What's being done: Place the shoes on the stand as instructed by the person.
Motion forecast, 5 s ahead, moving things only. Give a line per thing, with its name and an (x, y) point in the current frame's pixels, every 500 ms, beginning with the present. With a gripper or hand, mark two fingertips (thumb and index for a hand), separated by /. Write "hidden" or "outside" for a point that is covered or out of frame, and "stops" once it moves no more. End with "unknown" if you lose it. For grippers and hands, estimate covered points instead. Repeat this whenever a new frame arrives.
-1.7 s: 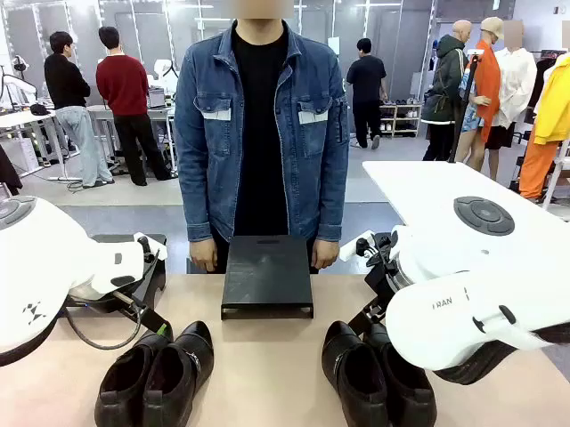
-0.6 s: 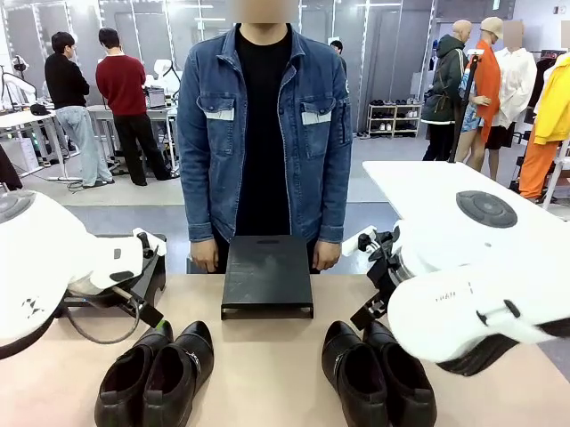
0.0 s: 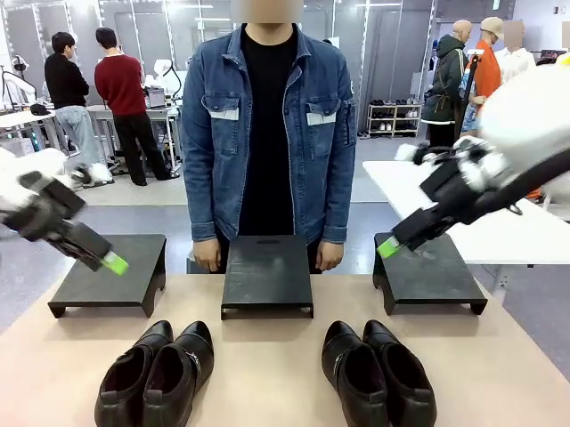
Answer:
hand on the left: (218, 265)/(214, 270) (223, 263)/(219, 268) (228, 261)/(223, 266) (231, 230)/(225, 236) (225, 160)/(216, 167) (222, 157)/(221, 170) (235, 212)/(243, 234) (236, 211)/(242, 233) (242, 210)/(246, 232) (255, 207)/(258, 230) (261, 205)/(264, 228)
hand on the right: (317, 264)/(322, 270) (323, 264)/(327, 269) (329, 263)/(333, 269) (327, 261)/(331, 266) (315, 257)/(319, 263) (311, 256)/(316, 261) (314, 258)/(319, 263) (312, 261)/(316, 266) (314, 262)/(318, 267) (324, 260)/(328, 264) (328, 259)/(333, 264)
robot's left gripper: (125, 273)/(104, 268) (6, 242)/(8, 264) outside outside outside outside outside outside outside (55, 267)/(11, 282) (132, 319)/(77, 327)
robot's right gripper: (405, 251)/(380, 256) (500, 259)/(499, 240) outside outside outside stops

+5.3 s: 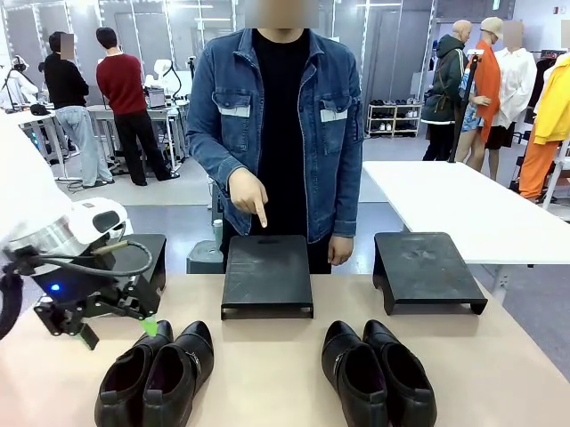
black leather shoe: (128, 378) (128, 378) (128, 378) (128, 378) (128, 378) (128, 378) (119, 375) (96, 359) (82, 337) (113, 307) (145, 278)
black leather shoe: (177, 377) (177, 377) (177, 377) (177, 377) (177, 377) (177, 377) (168, 374) (149, 352) (137, 326) (165, 300) (193, 274)
hand on the left: (263, 205)/(265, 227) (262, 206)/(264, 228) (261, 206)/(262, 228) (261, 206)/(261, 228) (260, 206)/(259, 228) (260, 206)/(260, 228) (260, 206)/(260, 228) (259, 205)/(259, 227) (258, 204)/(257, 225) (256, 201)/(254, 222) (254, 198)/(250, 218)
robot's left gripper: (151, 333)/(97, 343) (166, 335)/(115, 345) (169, 354)/(118, 360) (176, 365)/(128, 370) (156, 381)/(149, 381) (160, 382)/(145, 383) (150, 378)/(146, 378) (114, 346)/(109, 346) (107, 330)/(102, 331) (106, 337)/(101, 338) (154, 281)/(150, 281)

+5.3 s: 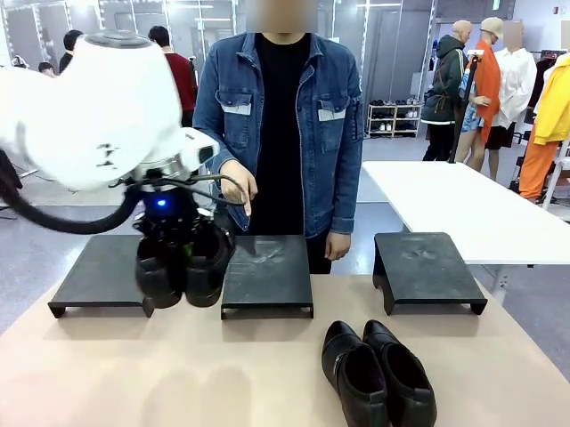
black leather shoe: (164, 261) (207, 258) (232, 251) (242, 249) (248, 256) stops
black leather shoe: (209, 259) (247, 256) (269, 250) (278, 249) (282, 257) stops
hand on the left: (253, 197)/(248, 216) outside outside outside outside outside outside (224, 209)/(215, 215) (220, 235)/(213, 241) (222, 257)/(216, 263) (216, 260)/(212, 265)
hand on the right: (327, 254)/(330, 260) (326, 254)/(330, 259) (324, 254)/(329, 259) (324, 255)/(328, 260) (324, 256)/(329, 262) (325, 258)/(330, 263) (326, 259)/(330, 264) (326, 261)/(330, 266) (323, 262)/(328, 267) (318, 261)/(322, 266) (316, 260)/(320, 266)
robot's left gripper: (189, 252)/(185, 252) (235, 257)/(231, 256) (253, 249)/(249, 249) (262, 247)/(258, 246) (265, 256)/(262, 255) (268, 260)/(262, 260) (286, 253)/(251, 251) (280, 250)/(245, 247) stops

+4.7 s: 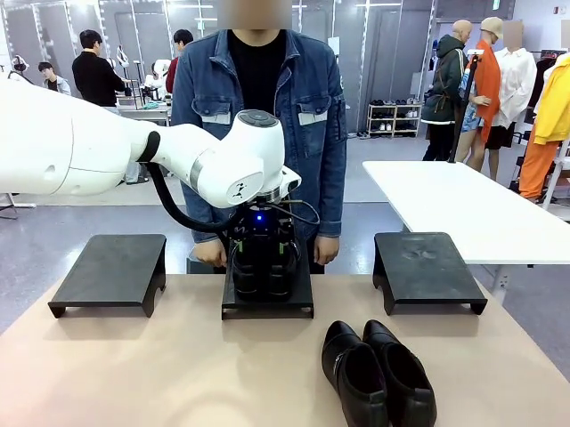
hand on the left: (224, 261)/(219, 266) (211, 260)/(207, 265) (235, 252)/(230, 257) (233, 246)/(227, 252) (224, 236)/(216, 240) (169, 101)/(165, 112) (160, 132)/(149, 149) (164, 206)/(141, 227) (165, 204)/(140, 225) (169, 201)/(145, 220) (175, 196)/(152, 215)
hand on the right: (315, 260)/(320, 265) (316, 261)/(321, 266) (332, 261)/(336, 266) (346, 262)/(349, 267) (339, 263)/(343, 269) (324, 263)/(328, 268) (319, 261)/(324, 266) (318, 259)/(322, 263) (316, 263)/(321, 268) (326, 265)/(330, 270) (338, 267)/(342, 273)
robot's left gripper: (280, 251)/(244, 248) (276, 231)/(239, 233) (213, 211)/(181, 227) (99, 241)/(90, 268) outside/(3, 312) outside outside outside outside (12, 248)/(22, 287) (162, 223)/(134, 263)

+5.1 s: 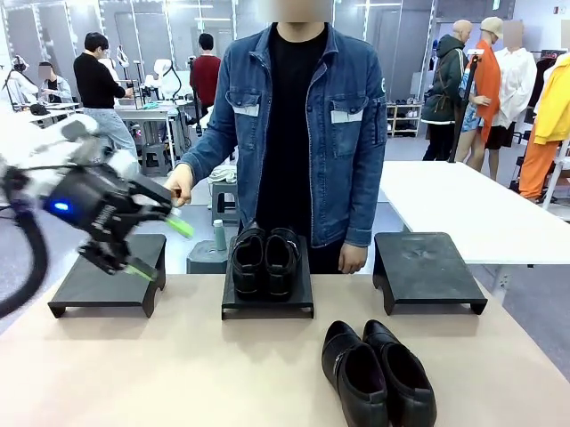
robot's left gripper: (187, 233)/(154, 270) (268, 281)/(219, 301) (273, 289)/(224, 306) (273, 287)/(223, 304) (324, 289)/(264, 298) (404, 346)/(343, 345) (436, 350)/(376, 349) (421, 362)/(366, 358) (416, 367)/(364, 365) (397, 380)/(371, 379) (388, 387)/(382, 387)

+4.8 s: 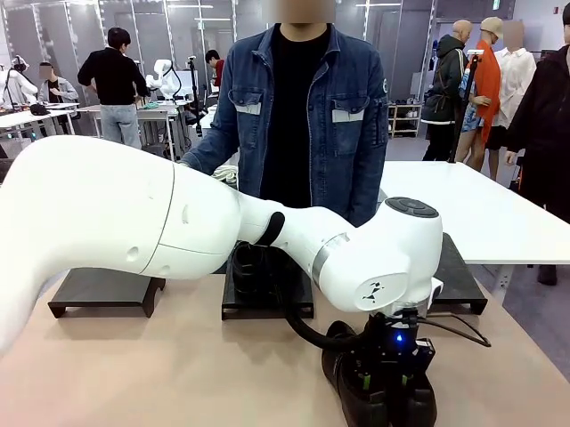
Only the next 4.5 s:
black leather shoe: (355, 377) (355, 377) (343, 352) (302, 305) (267, 298) (266, 303) (240, 282) (128, 259) (57, 251) (58, 252)
black leather shoe: (403, 377) (402, 377) (393, 353) (354, 310) (319, 302) (319, 307) (290, 287) (178, 260) (103, 250) (101, 251)
robot's left gripper: (404, 386)/(367, 384) (388, 385)/(378, 384) (377, 358)/(373, 358) (335, 297)/(330, 297) (298, 294)/(293, 294) (297, 301)/(293, 300) (277, 288)/(272, 288) (157, 253)/(153, 252) (68, 249)/(64, 249) (78, 254)/(75, 254)

